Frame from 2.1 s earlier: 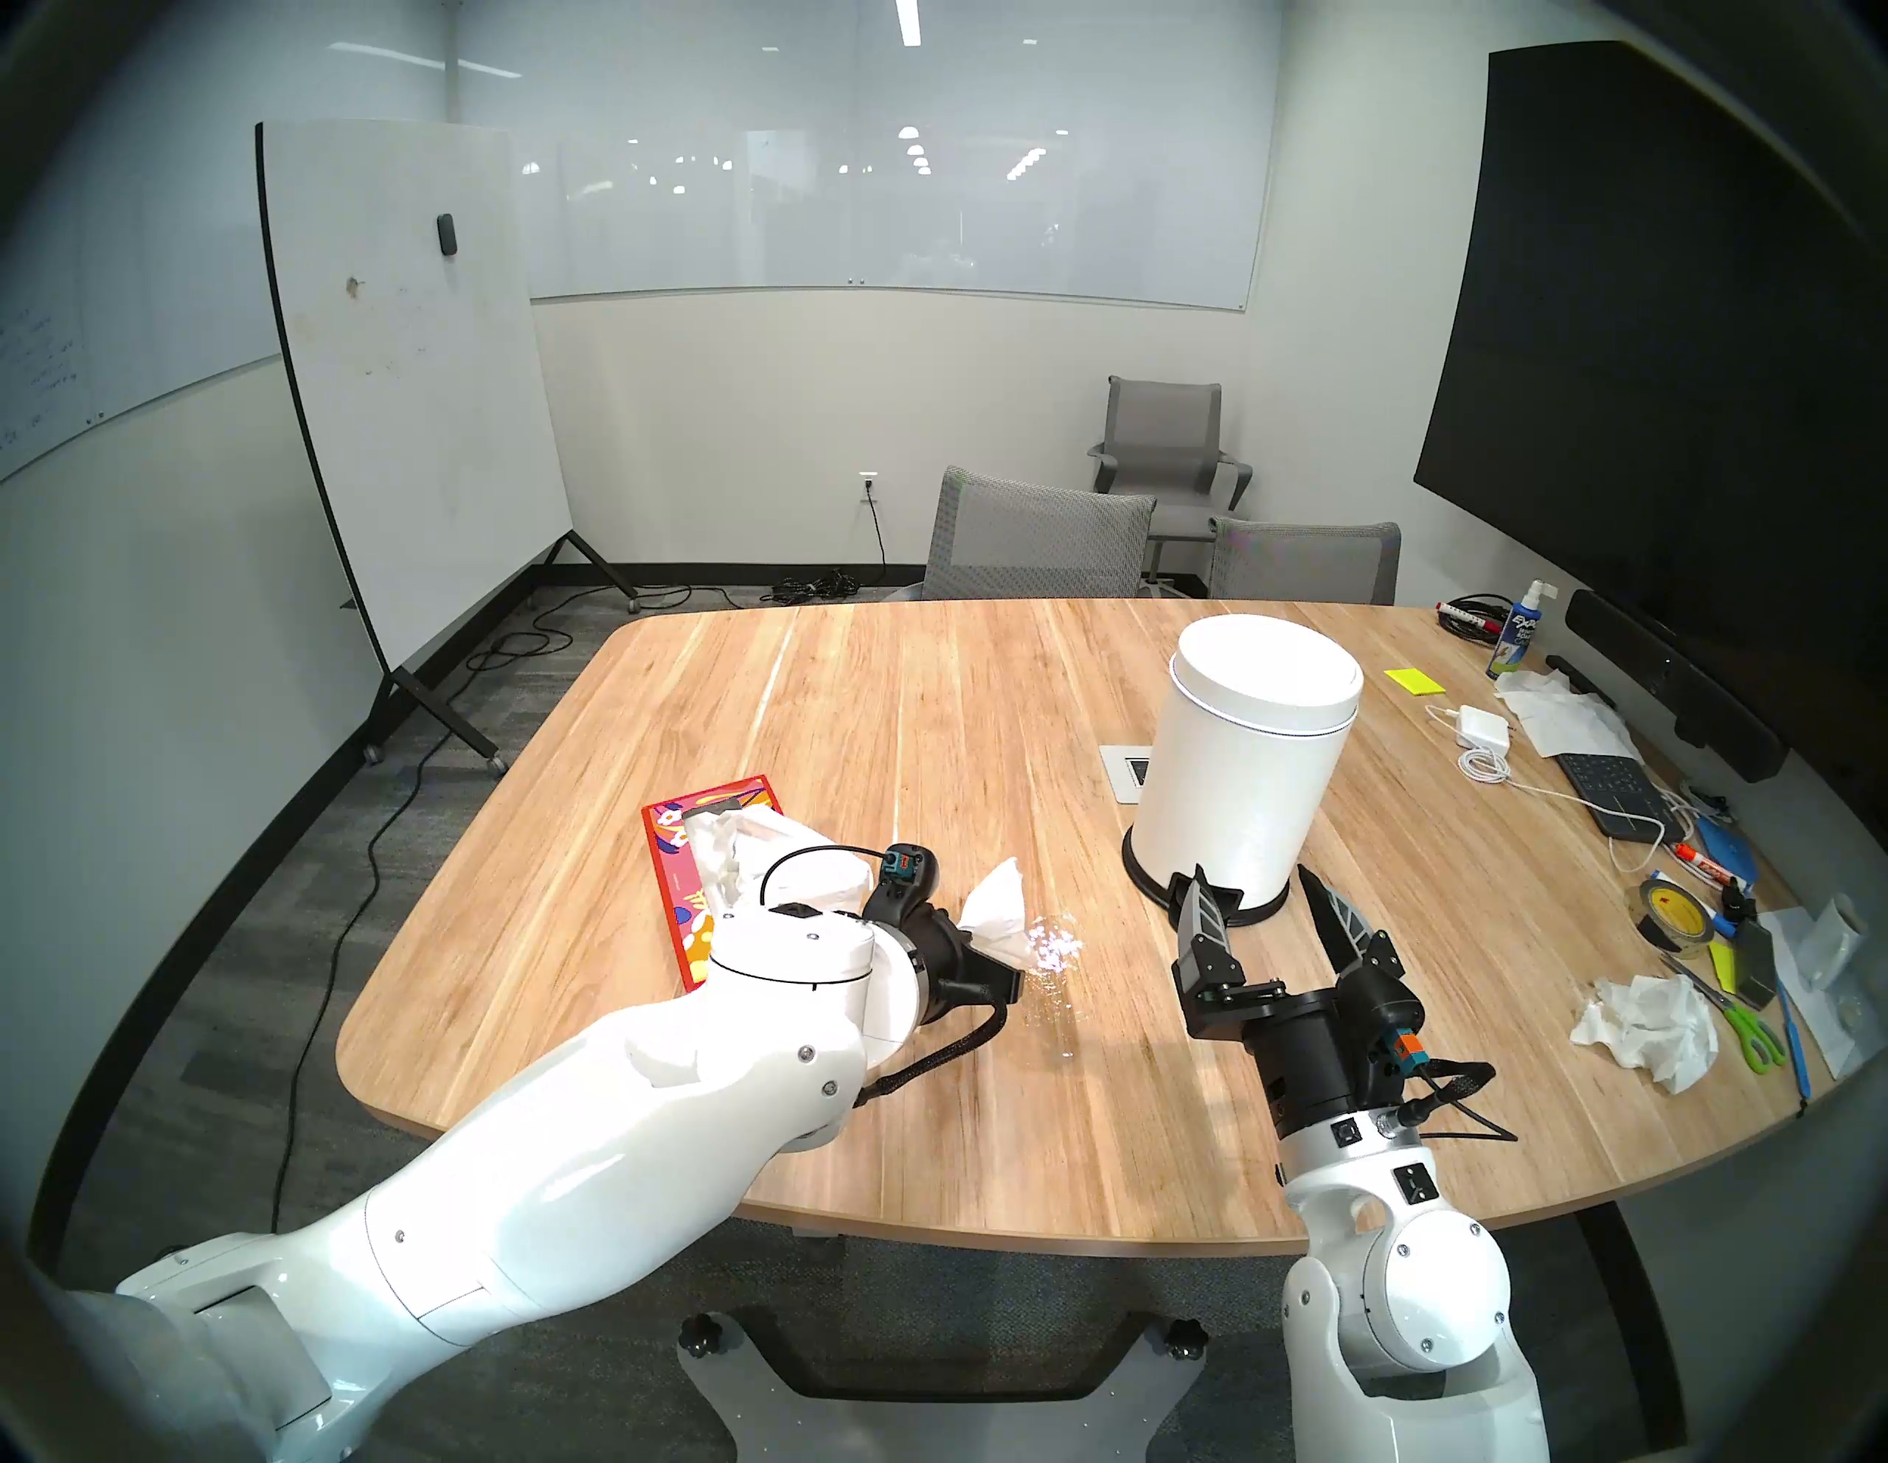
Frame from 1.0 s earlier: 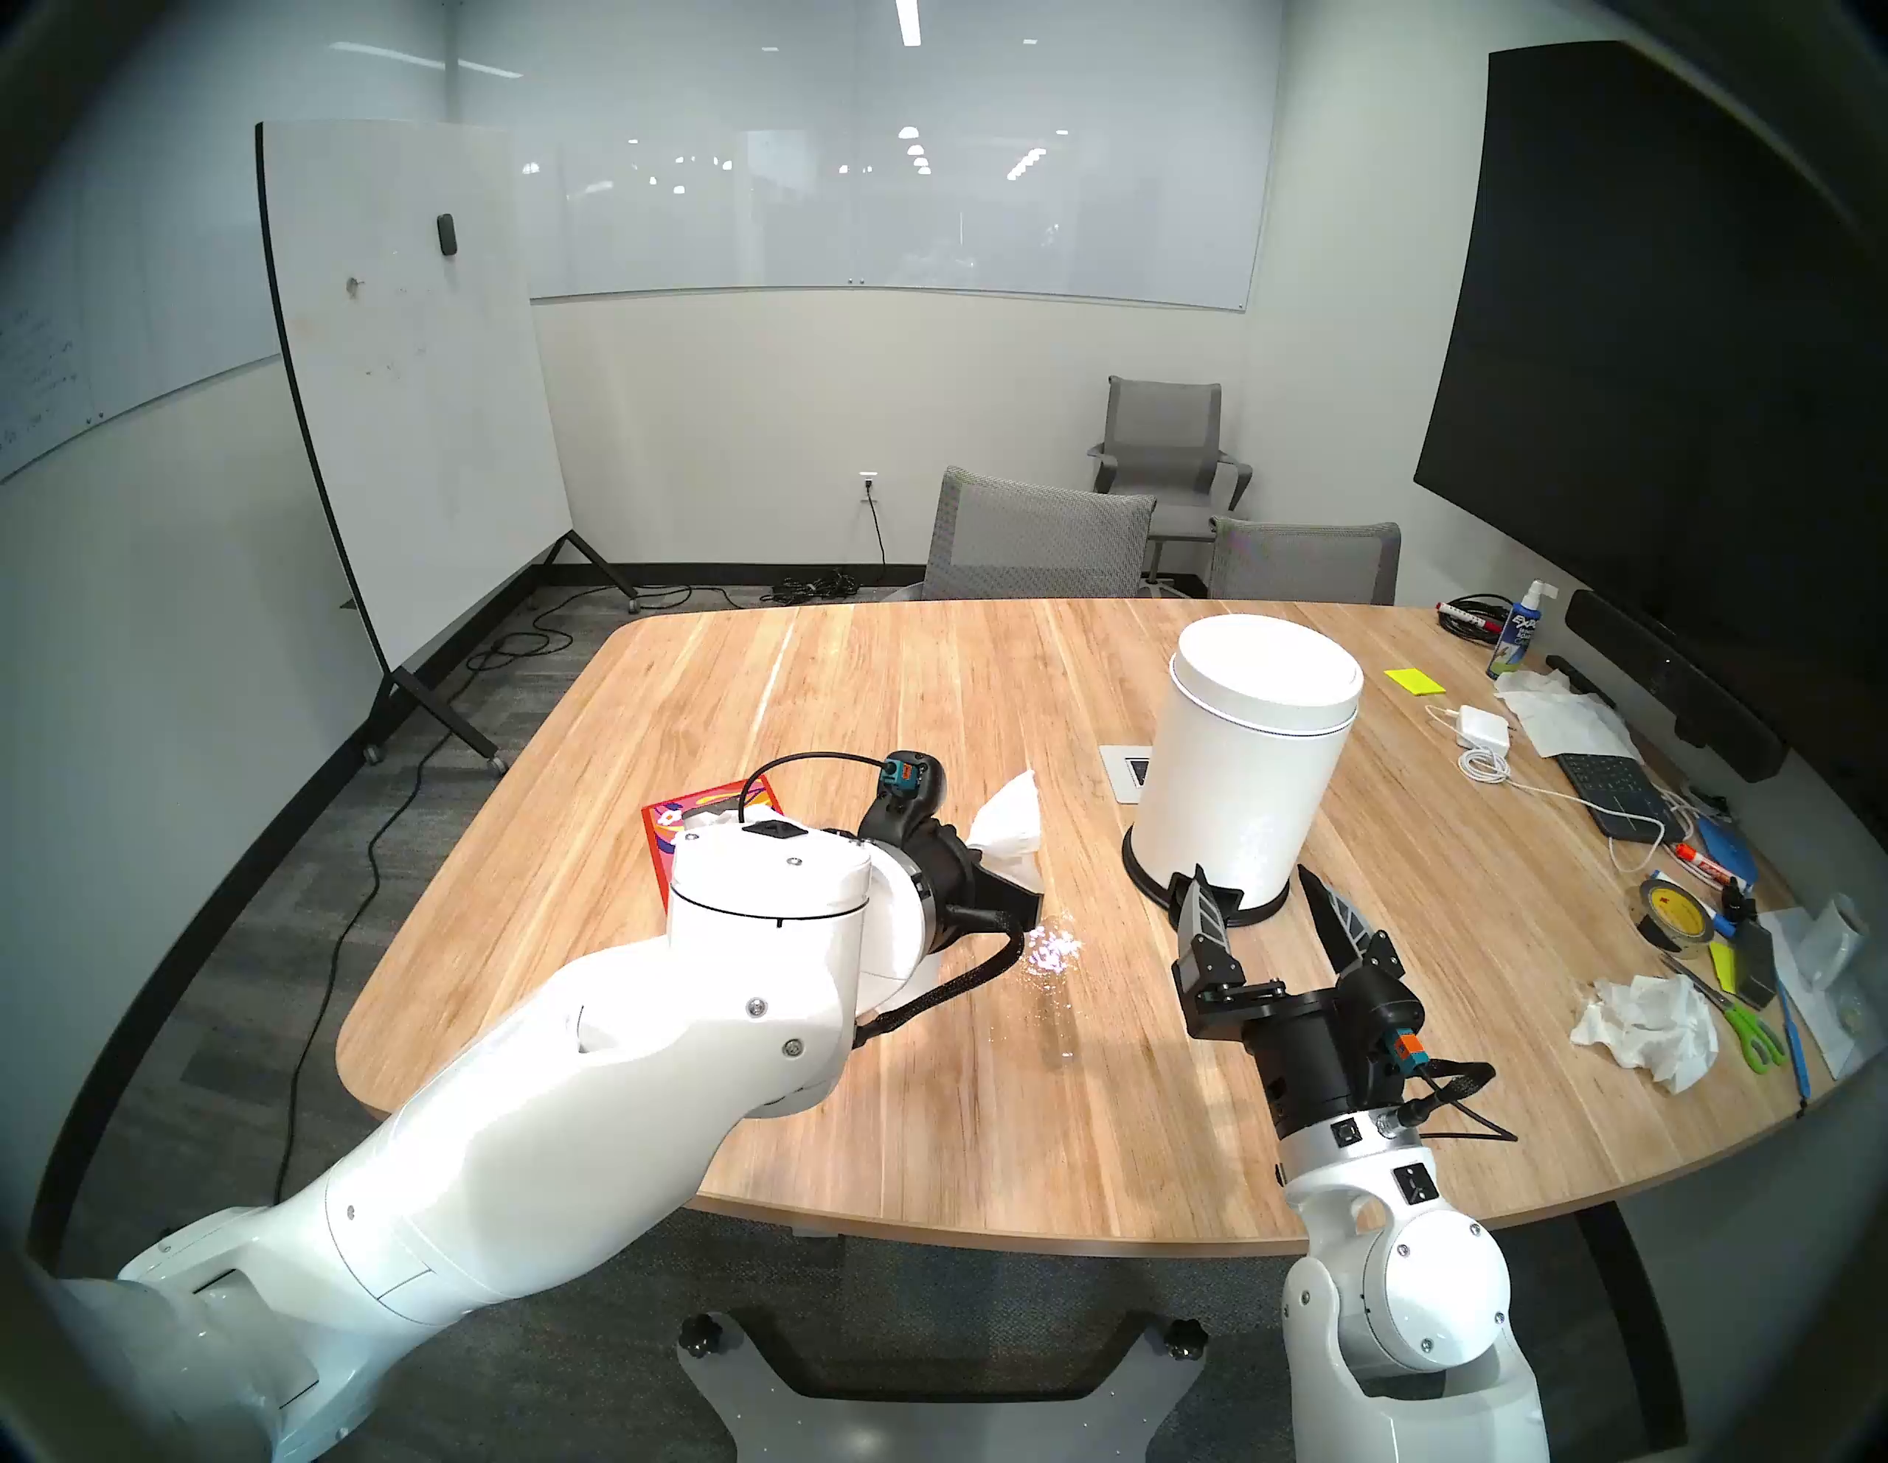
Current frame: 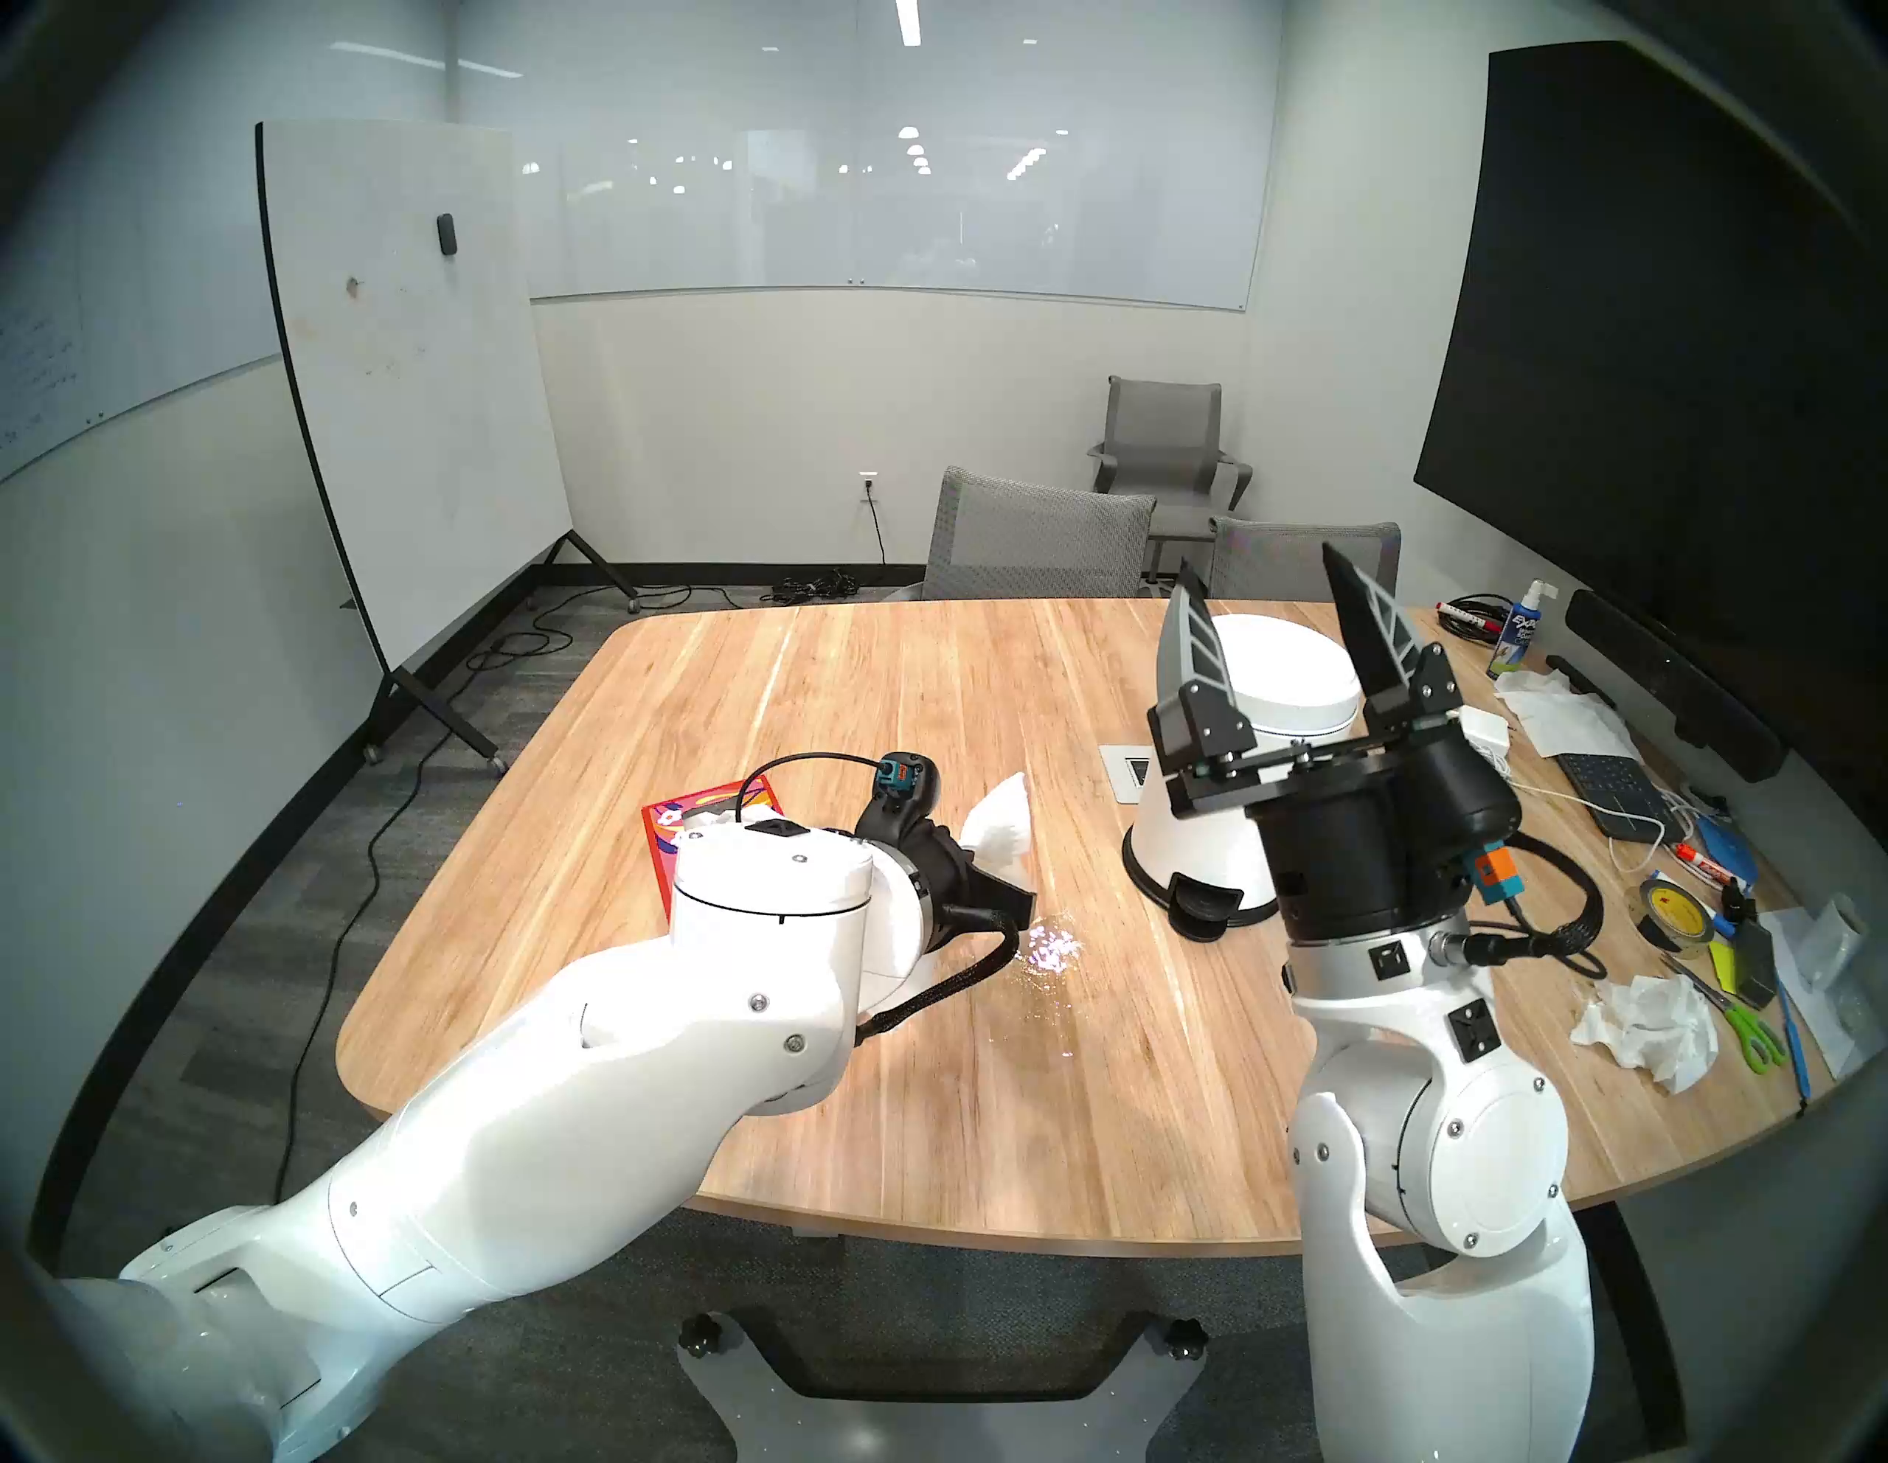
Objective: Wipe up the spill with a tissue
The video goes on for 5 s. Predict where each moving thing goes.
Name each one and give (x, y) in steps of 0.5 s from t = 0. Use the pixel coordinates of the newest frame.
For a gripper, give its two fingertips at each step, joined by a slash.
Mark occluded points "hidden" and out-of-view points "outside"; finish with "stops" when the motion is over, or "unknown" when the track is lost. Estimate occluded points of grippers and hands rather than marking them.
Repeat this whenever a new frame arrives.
robot's right gripper: (1322, 574)/(1187, 589) (1420, 372)/(1258, 376) (1455, 251)/(1284, 236) (1465, 163)/(1298, 125) (1497, 154)/(1355, 91) (1454, 152)/(1308, 118) (1368, 182)/(1224, 173) (1347, 221)/(1214, 221) (1288, 320)/(1175, 335) (1316, 272)/(1196, 286) (1399, 371)/(1276, 378)

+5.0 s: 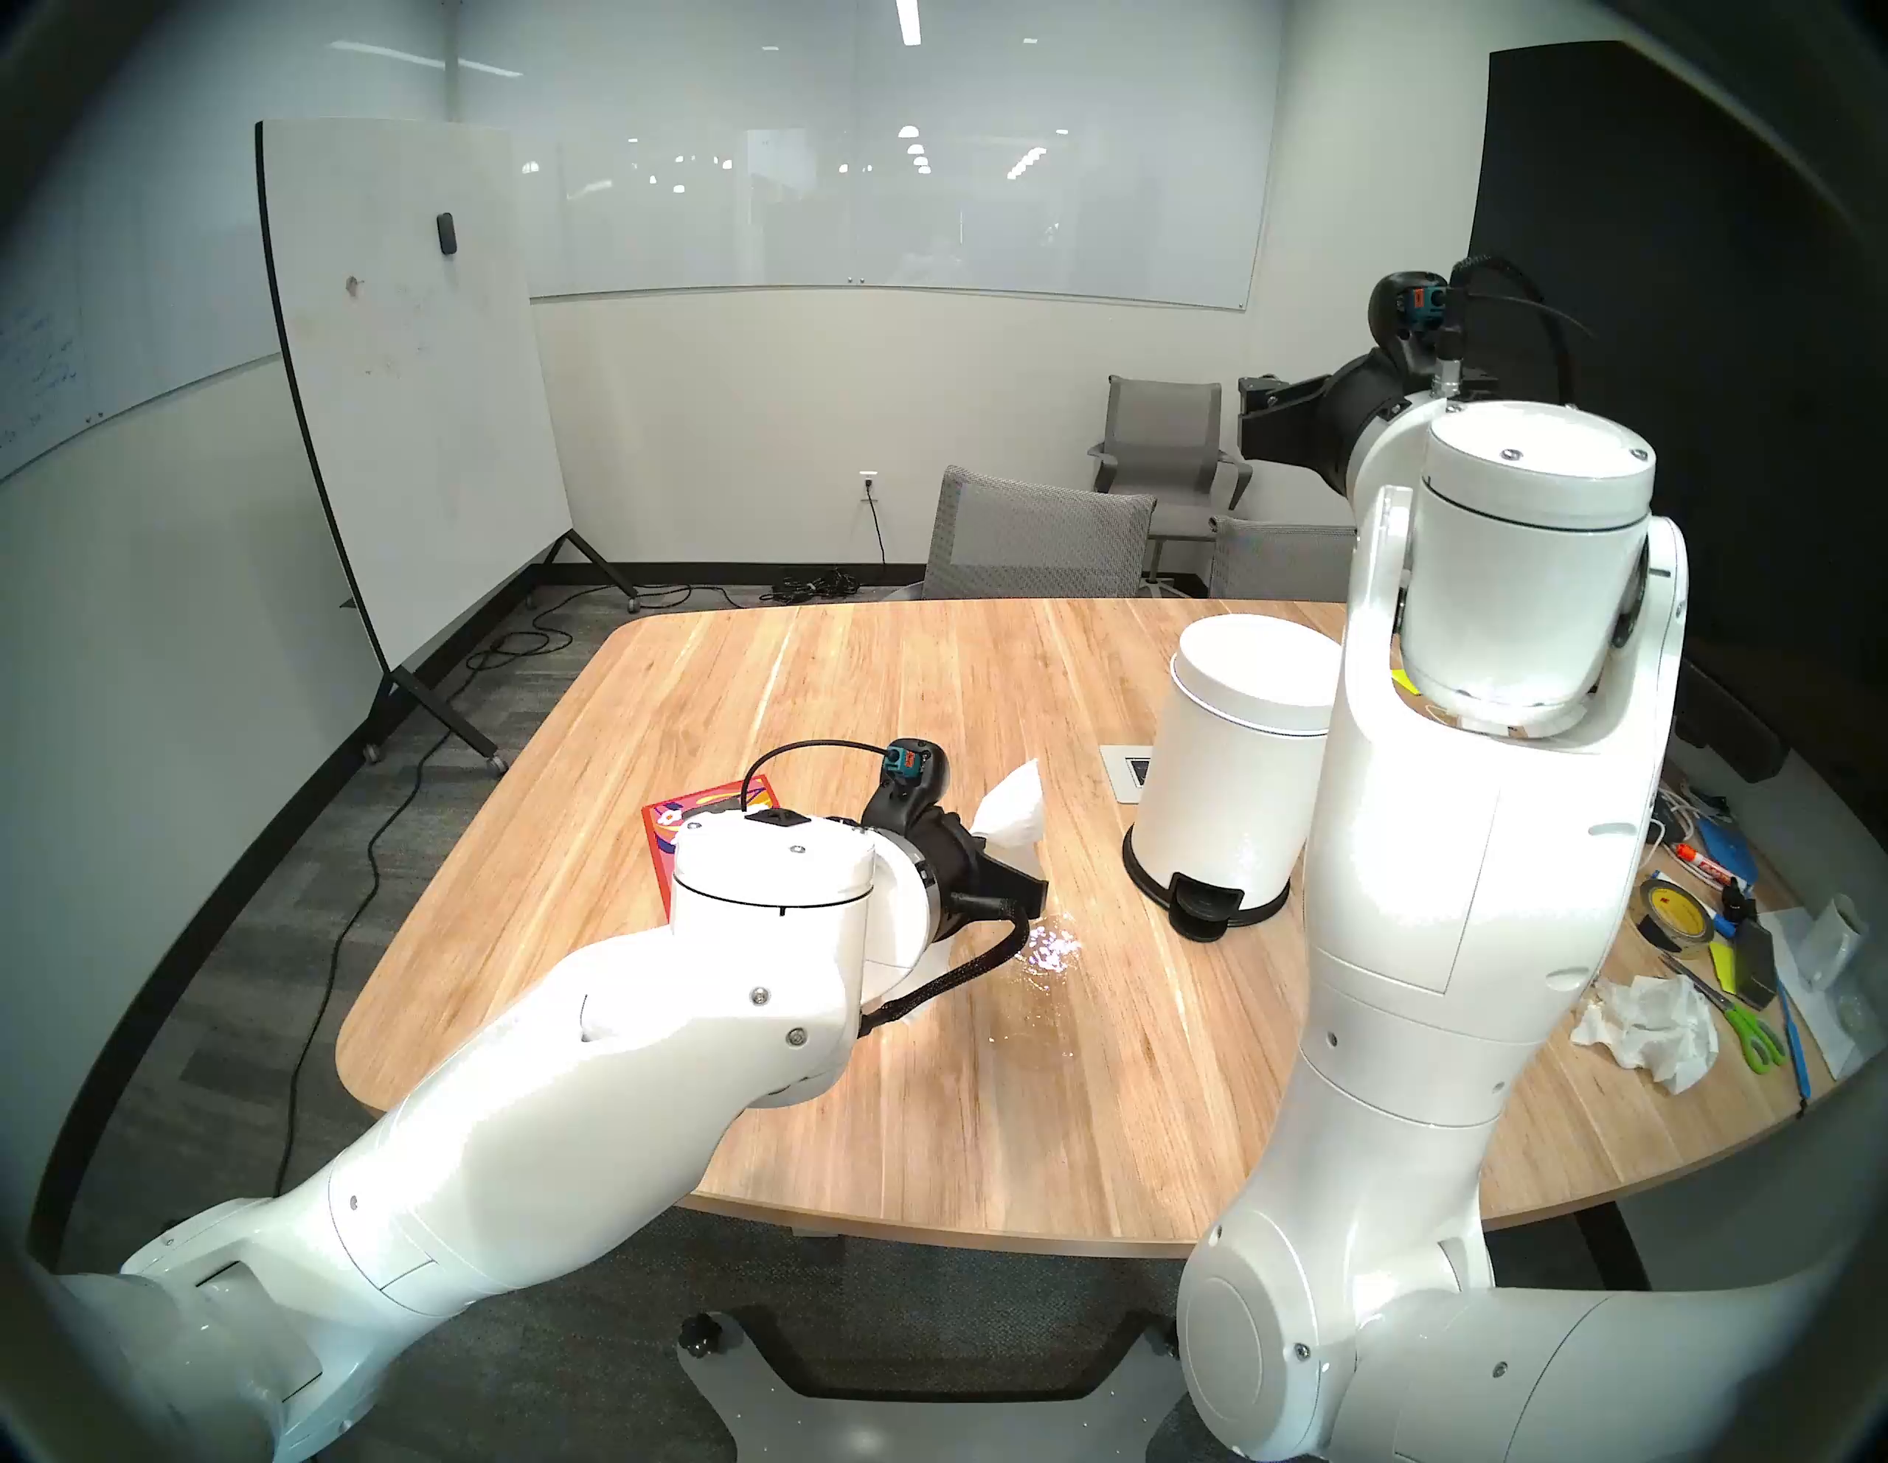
robot's right gripper: (1399, 371)/(1276, 378) (1398, 440)/(1271, 455) (1329, 565)/(1210, 599) (1306, 714)/(1199, 753) (1278, 825)/(1178, 866) (1274, 838)/(1173, 880) (1233, 890)/(1229, 891) (1237, 925)/(1233, 926) (1212, 933)/(1208, 934) (1249, 922)/(1245, 923) (1242, 947)/(1238, 948)

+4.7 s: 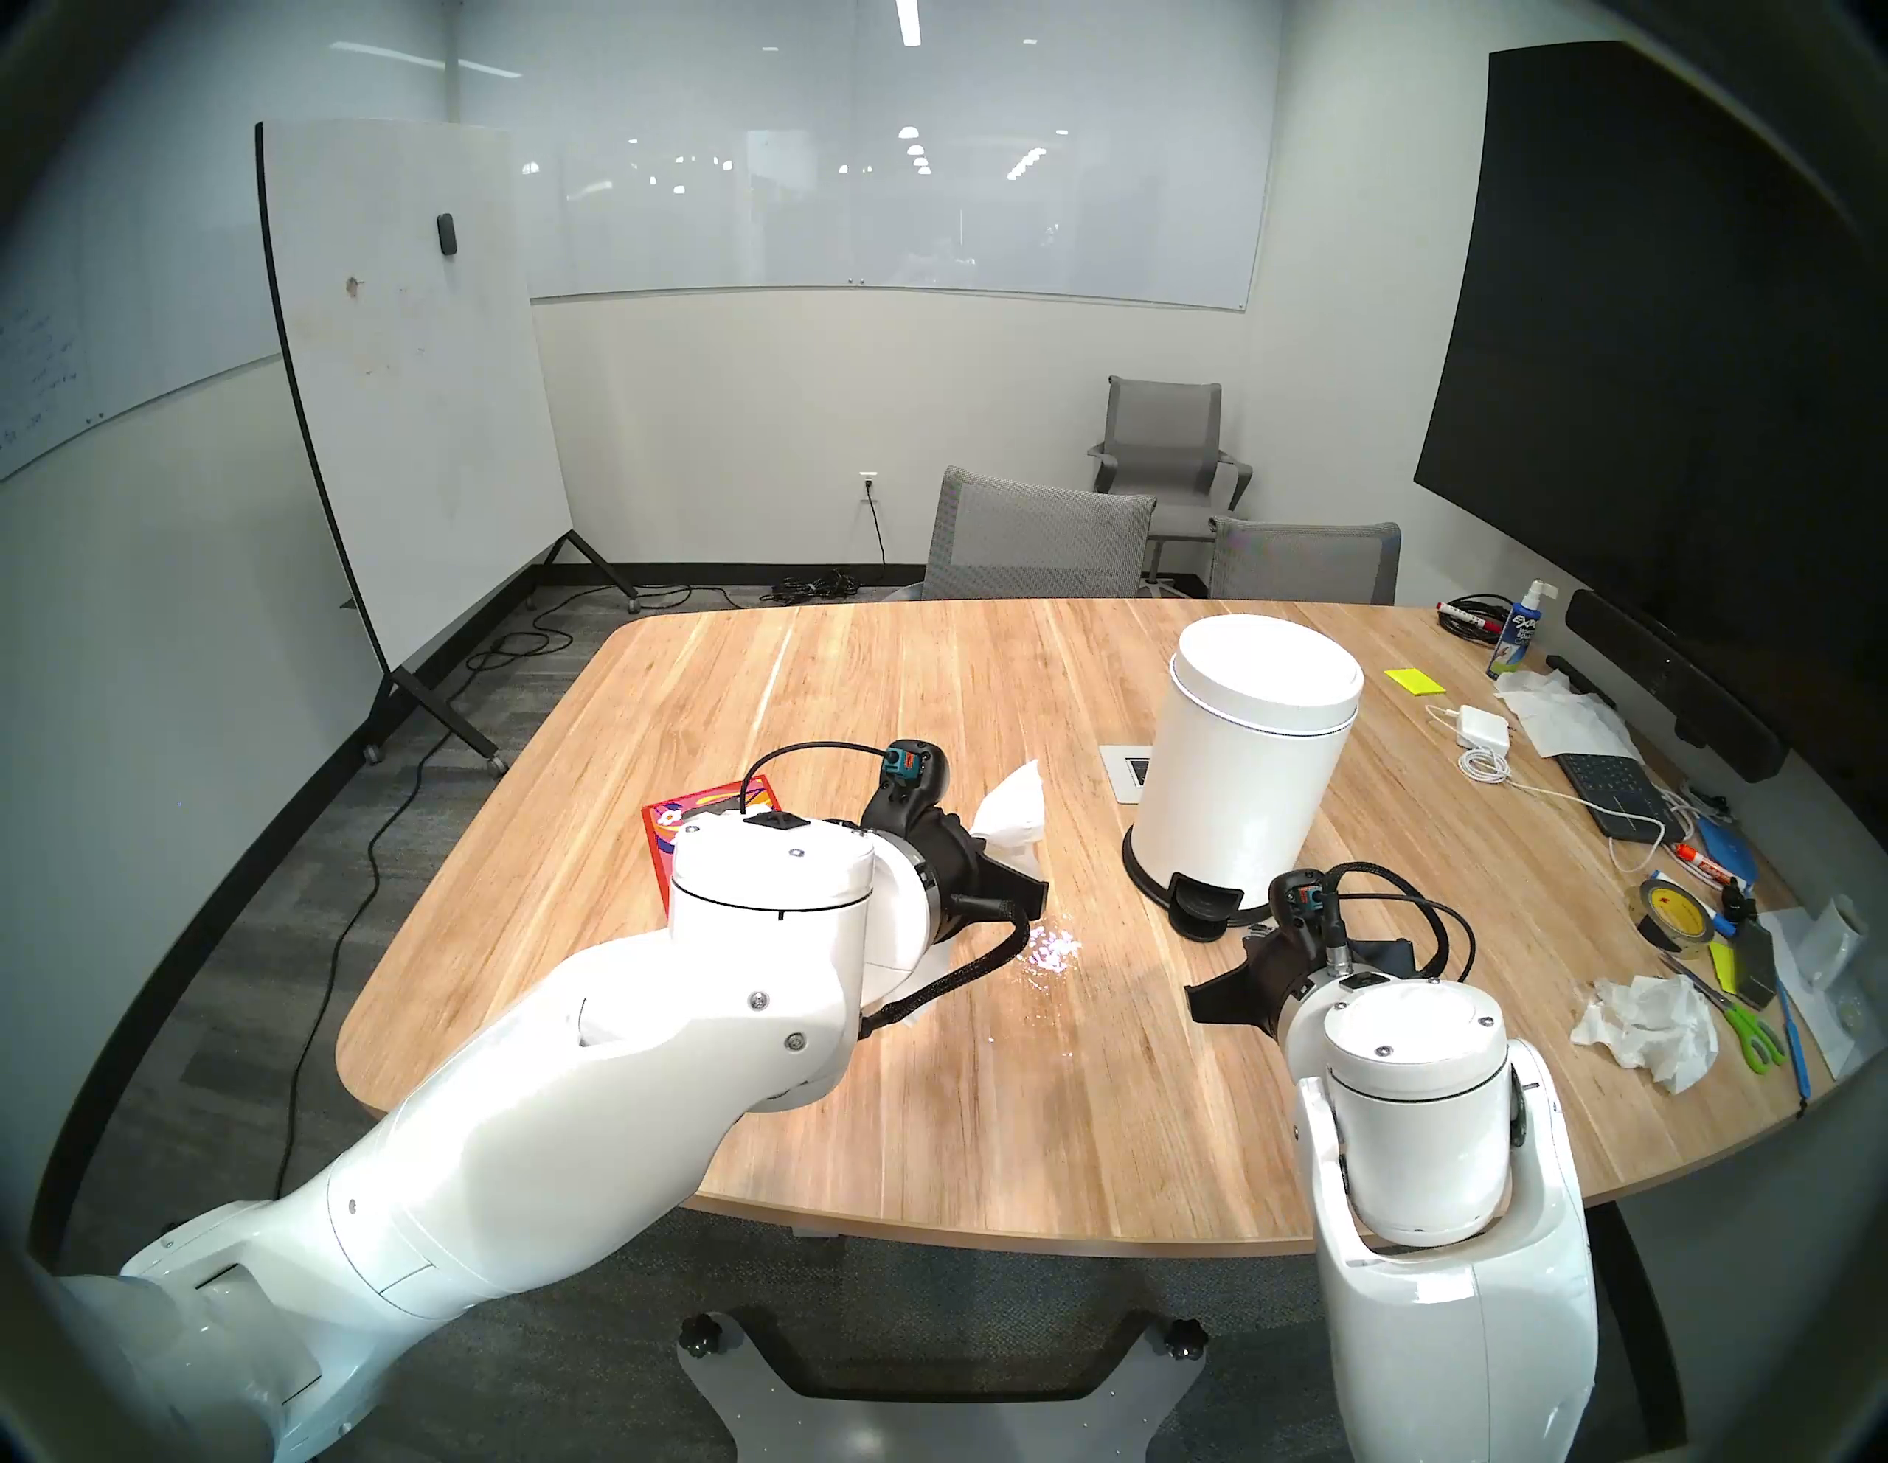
robot's right gripper: (1259, 927)/(1256, 928) (1228, 946)/(1225, 947) (1227, 934)/(1225, 935) (1241, 943)/(1238, 943) (1224, 925)/(1221, 926) (1217, 920)/(1214, 921) (1221, 912)/(1218, 912) stops

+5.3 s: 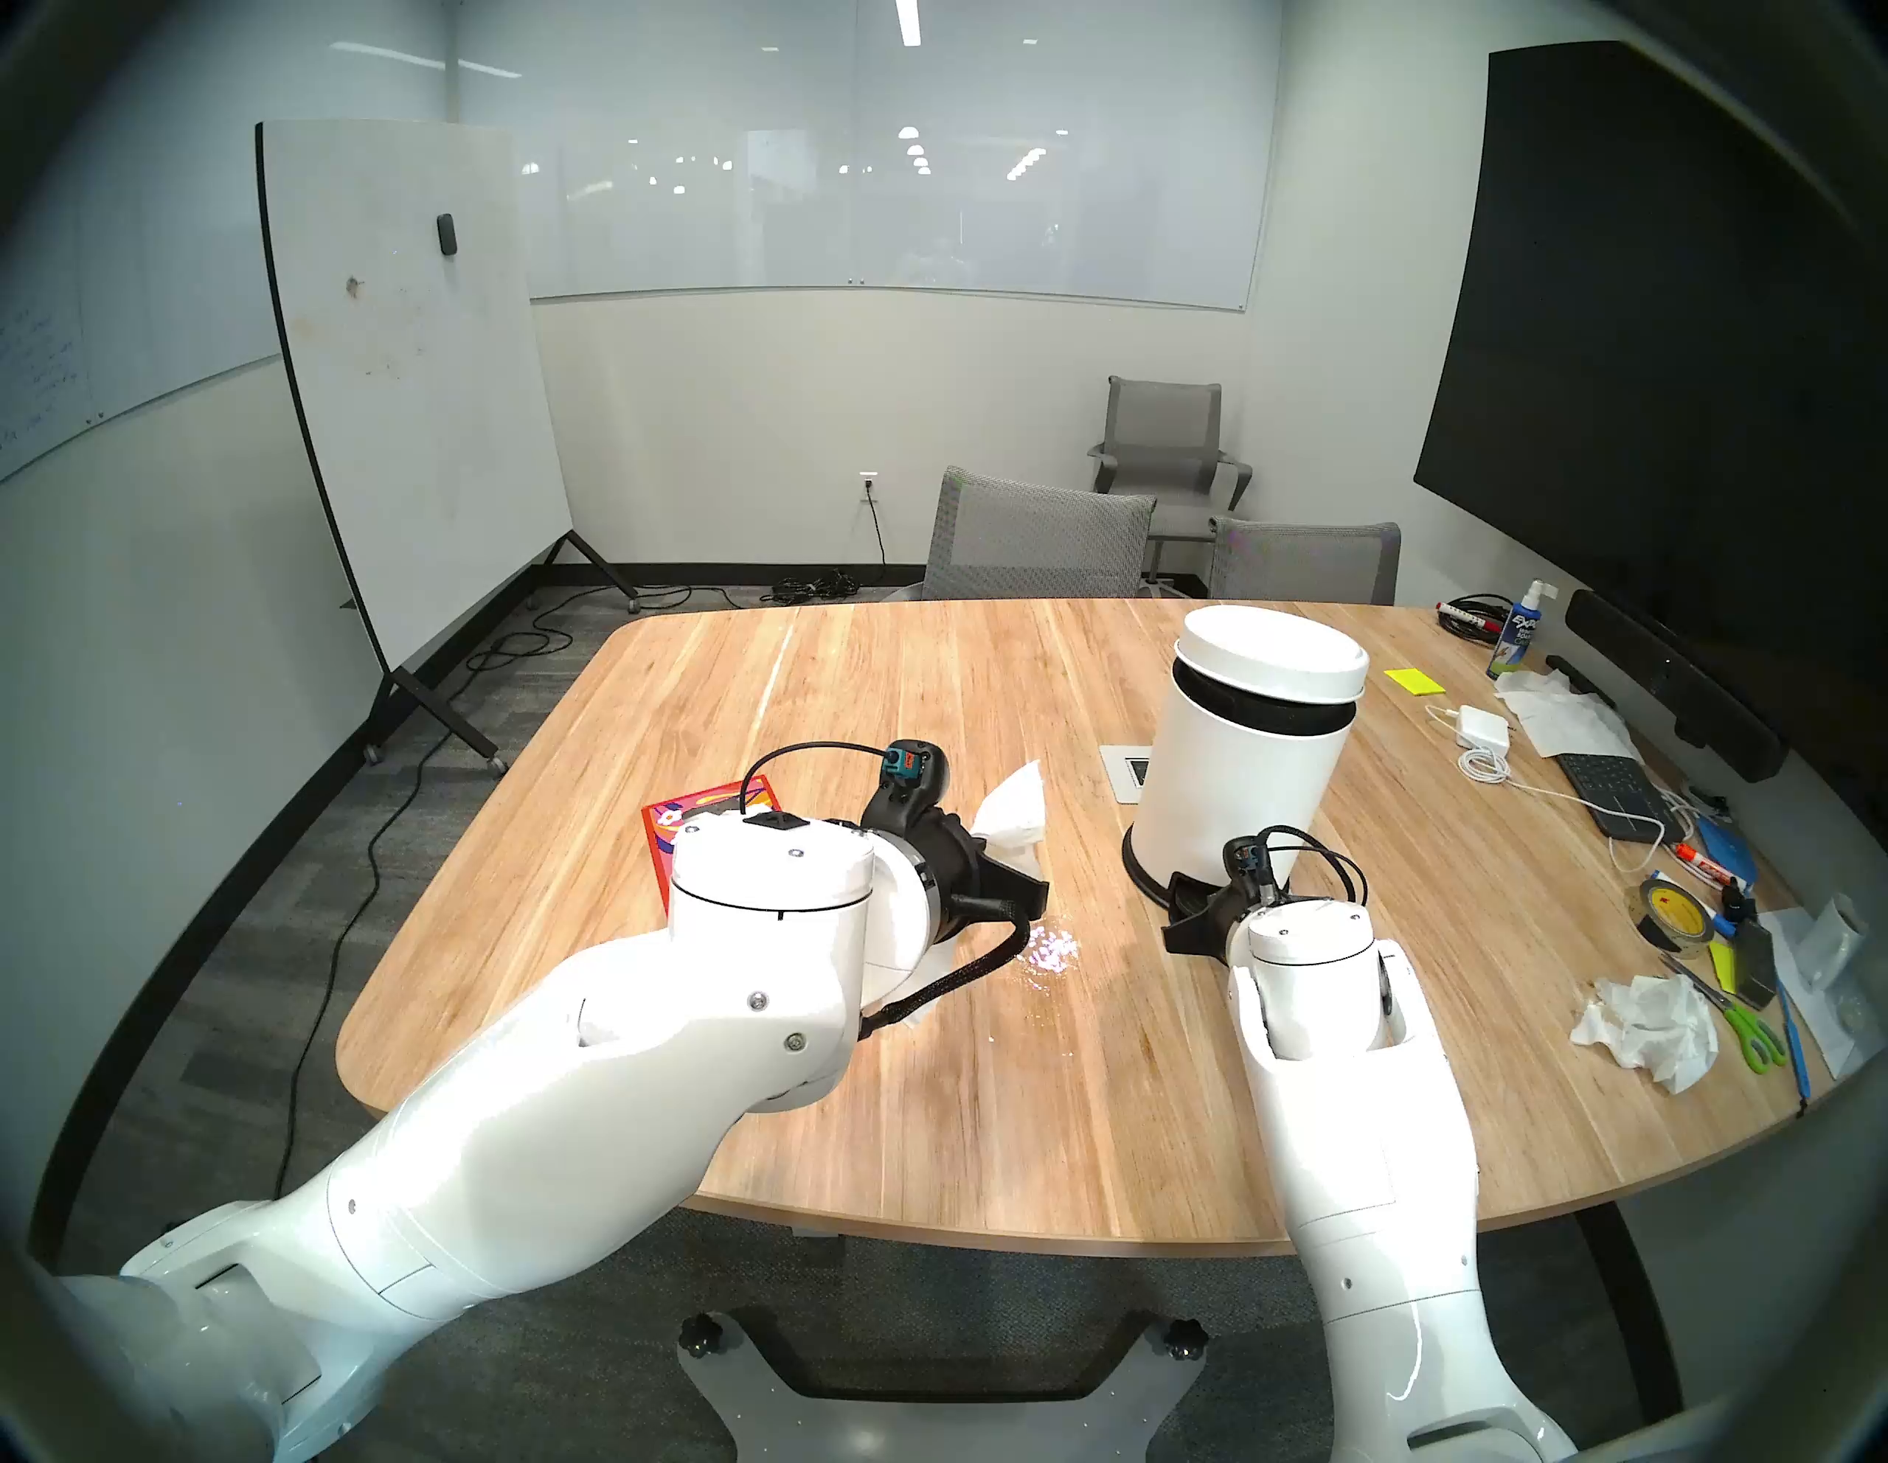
white tissue: (1000, 826) (1000, 826) (1000, 826) (1026, 821) (1053, 815) (1086, 803) (1145, 754) (1204, 666) (1242, 610) (1261, 582) (1285, 572)
white pedal bin lid: (1271, 649) (1292, 549) stops
robot's left gripper: (977, 842)/(980, 843) (977, 842)/(980, 843) (977, 842)/(980, 843) (977, 842)/(980, 843) (992, 844)/(996, 845) (1060, 820)/(1063, 822) (1114, 759)/(1117, 760) (1169, 669)/(1172, 670) (1196, 632)/(1199, 634) (1233, 594)/(1236, 595) (1279, 583)/(1282, 584)

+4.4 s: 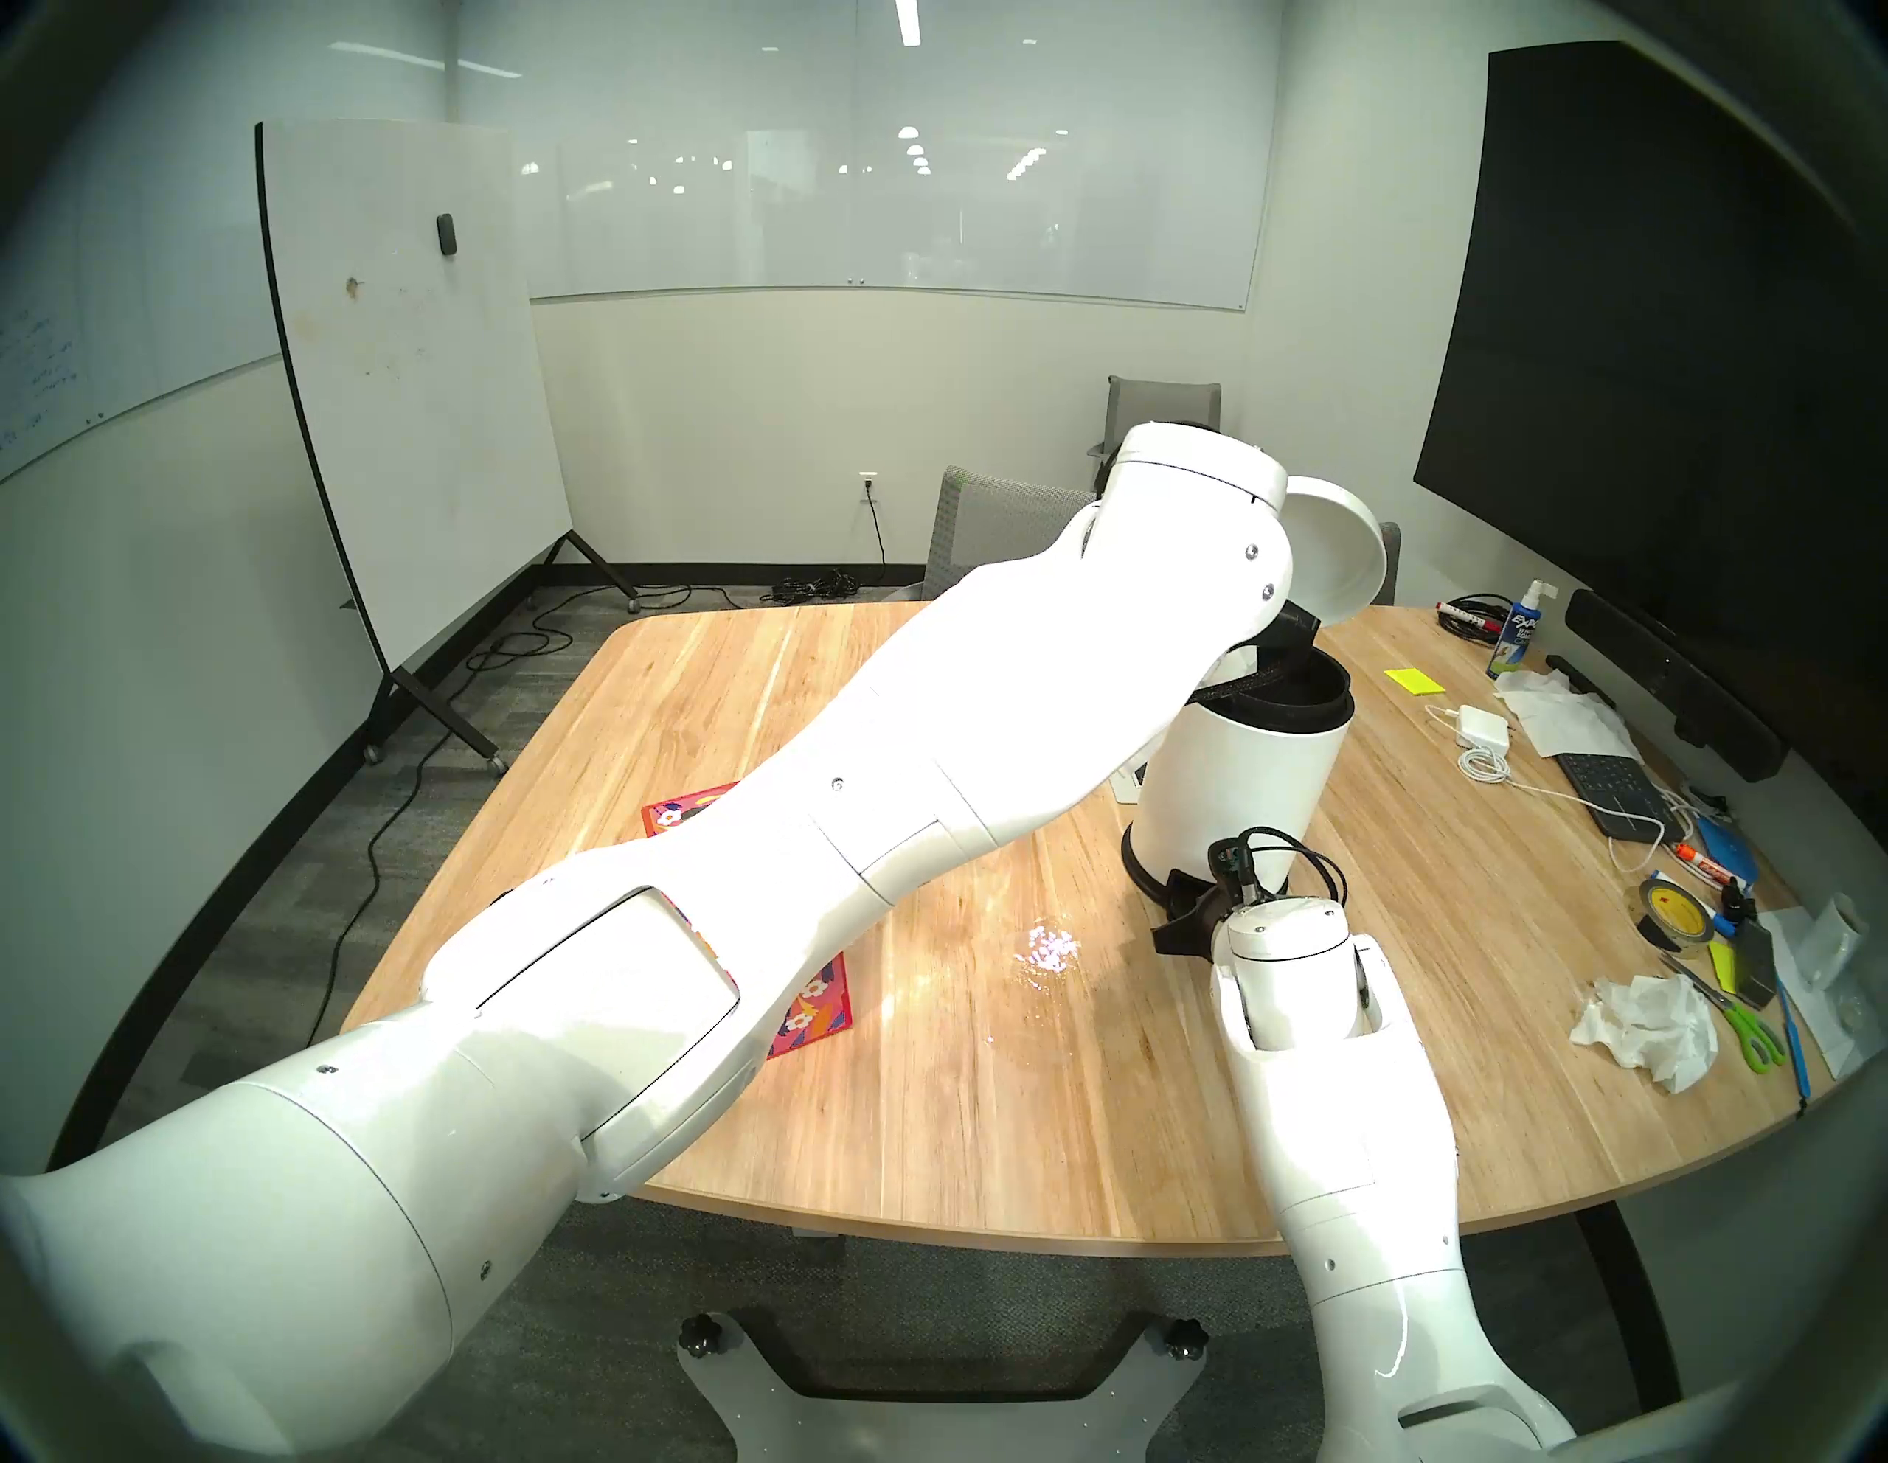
white tissue: (1257, 584) (1280, 574) (1304, 563) (1309, 576) (1310, 629) (1299, 653) (1291, 660) (1286, 667) (1298, 675) (1298, 675) hidden
robot's left gripper: (1223, 604)/(1227, 605) (1271, 581)/(1274, 582) (1283, 568)/(1286, 569) (1278, 562)/(1281, 563) (1280, 618)/(1283, 619) (1268, 646)/(1271, 647) (1212, 633)/(1295, 660) (1227, 616)/(1310, 645) (1257, 601)/(1340, 632) (1262, 575)/(1347, 605) (1311, 609)/(1396, 645)

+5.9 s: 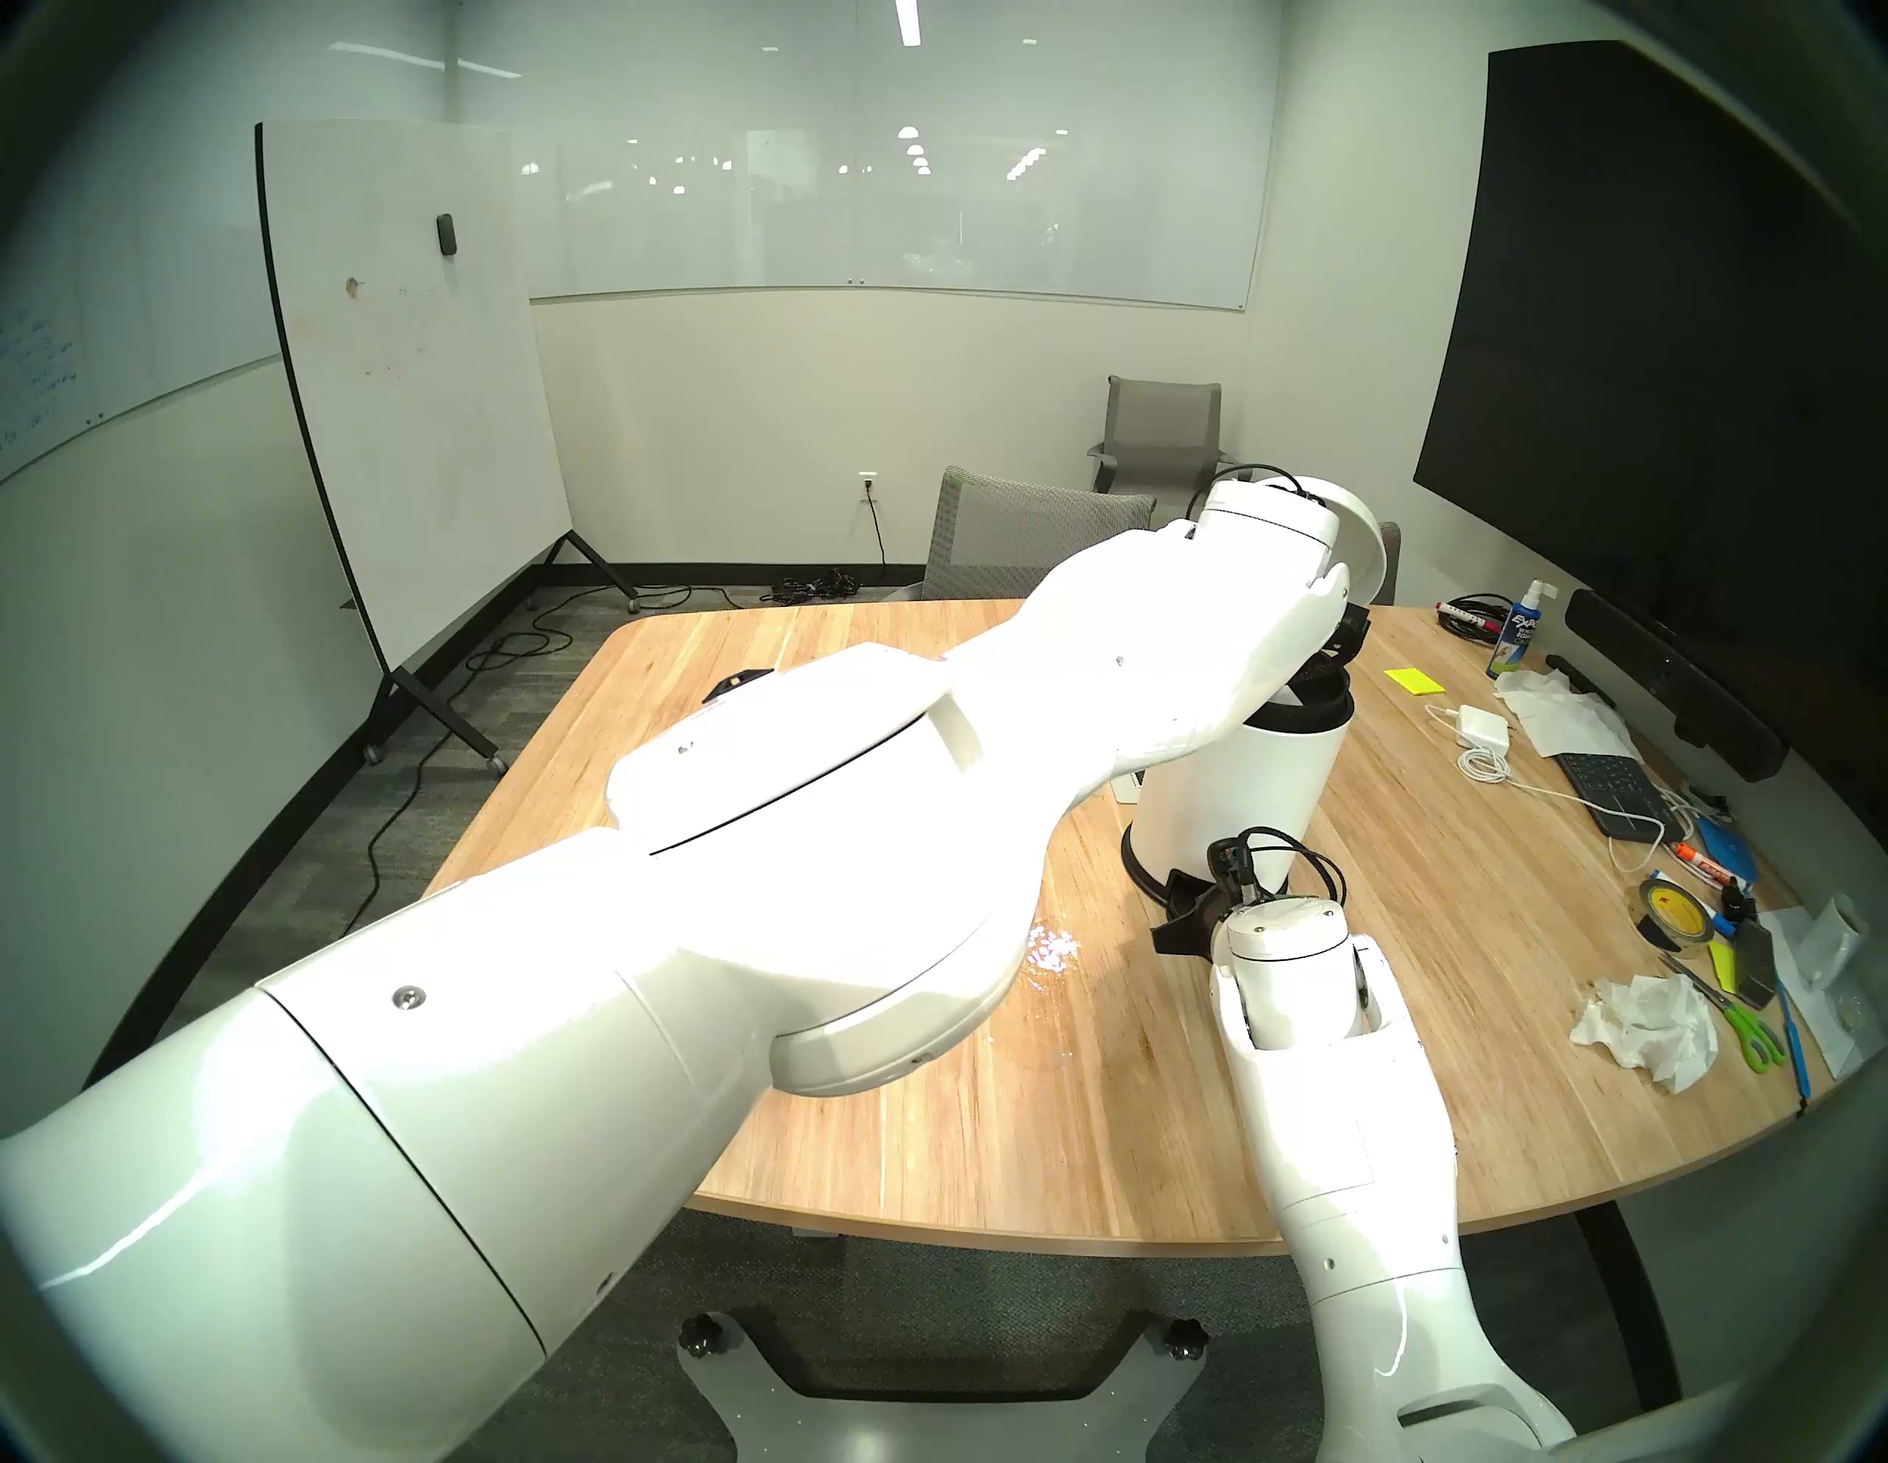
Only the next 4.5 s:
robot's left gripper: (1248, 591)/(1332, 619) (1247, 590)/(1332, 618) (1218, 604)/(1304, 633) (1183, 633)/(1270, 660) (1189, 651)/(1279, 675) (1173, 632)/(1264, 652) (1163, 628)/(1254, 644) (1155, 644)/(1244, 658) (1170, 637)/(1259, 652) (1208, 634)/(1296, 652)

